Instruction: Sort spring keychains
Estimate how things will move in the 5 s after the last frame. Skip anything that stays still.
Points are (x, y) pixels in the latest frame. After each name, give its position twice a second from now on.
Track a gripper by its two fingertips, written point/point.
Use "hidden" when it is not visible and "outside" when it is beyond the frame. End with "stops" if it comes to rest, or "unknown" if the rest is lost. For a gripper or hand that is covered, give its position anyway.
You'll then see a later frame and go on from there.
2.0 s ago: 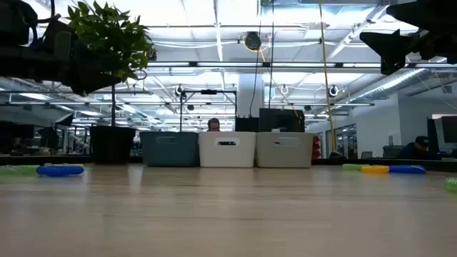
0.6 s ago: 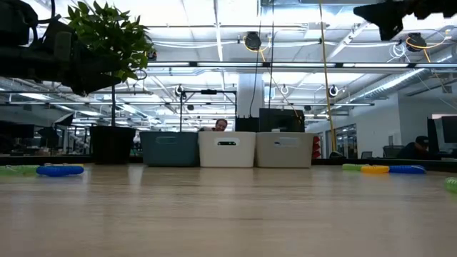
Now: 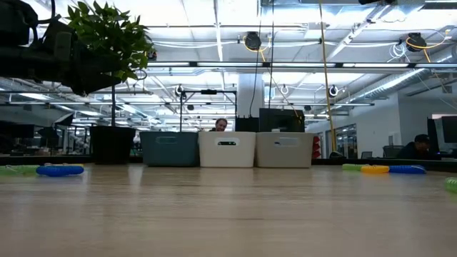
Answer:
blue spring keychain: (407, 169) (407, 169) (407, 169) (407, 169) (407, 169) (408, 169) (409, 170) (407, 170) (408, 157) (418, 121) (434, 79)
robot's right gripper: outside/(363, 3) (398, 1)/(387, 23) (392, 47)/(386, 54) (414, 105)/(412, 103) (402, 139)/(414, 134) (405, 161)/(417, 155) (404, 173)/(414, 168) (409, 175)/(410, 174) (416, 158)/(416, 158) (417, 116)/(417, 116) (433, 76)/(433, 76)

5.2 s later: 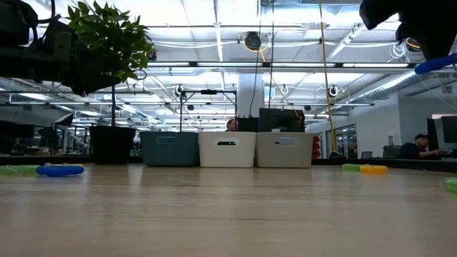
blue spring keychain: (441, 63) (388, 79) (333, 86) (296, 94) (288, 111) (281, 125) hidden hidden hidden hidden hidden
robot's right gripper: (442, 67)/(442, 67) (388, 82)/(388, 82) (320, 88)/(320, 88) (292, 94)/(292, 94) (286, 112)/(286, 112) (276, 139)/(276, 139) (276, 151)/(276, 151) (277, 153)/(276, 152) (280, 152)/(277, 149) (280, 117)/(279, 114) (299, 89)/(299, 86)

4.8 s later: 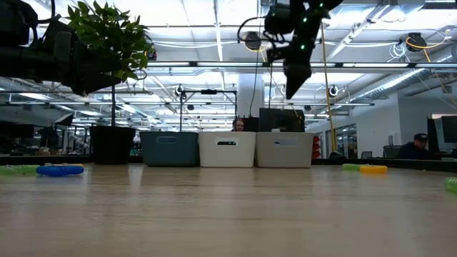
robot's right gripper: (288, 97)/(288, 94) (310, 78)/(310, 77) (335, 62)/(334, 64) (377, 31)/(375, 41) (452, 4)/(452, 19) outside outside outside outside outside outside

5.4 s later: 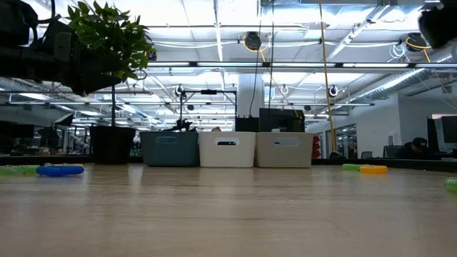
blue spring keychain: hidden hidden hidden (351, 75) (306, 91) (286, 90) (281, 123) hidden hidden hidden hidden
robot's right gripper: outside (442, 43)/(442, 43) (389, 48)/(389, 48) (345, 77)/(345, 77) (300, 88)/(300, 88) (281, 88)/(281, 88) (275, 121)/(275, 121) (273, 145)/(273, 145) (274, 149)/(274, 149) (276, 150)/(273, 147) (275, 142)/(271, 137)

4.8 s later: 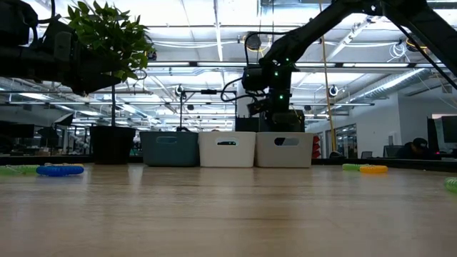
robot's left gripper: (123, 81)/(122, 67) (123, 81)/(122, 67) (123, 81)/(122, 67) (123, 81)/(121, 65) (124, 80)/(115, 61) (124, 75)/(109, 54) (120, 75)/(103, 58) (118, 75)/(100, 54) (87, 90)/(58, 72) (59, 119)/(11, 105) (60, 153)/(1, 152)
robot's right gripper: (277, 147)/(273, 143) (274, 141)/(270, 137) (260, 129)/(260, 126) (237, 90)/(238, 90) (188, 37)/(192, 42) (170, 25)/(177, 36) (172, 10)/(178, 25) (173, 18)/(179, 32) outside/(188, 5) outside outside

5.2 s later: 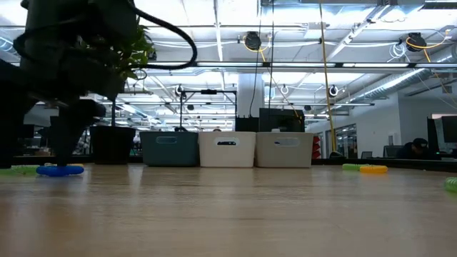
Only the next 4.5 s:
blue spring keychain: (60, 171) (62, 171) (60, 171) (56, 163) (86, 118) (114, 74) hidden hidden hidden hidden
robot's left gripper: (55, 164)/outside (54, 176)/outside (46, 177)/(23, 178) (38, 177)/(37, 177) (75, 127)/(74, 127) (125, 41)/(125, 41) outside outside outside outside

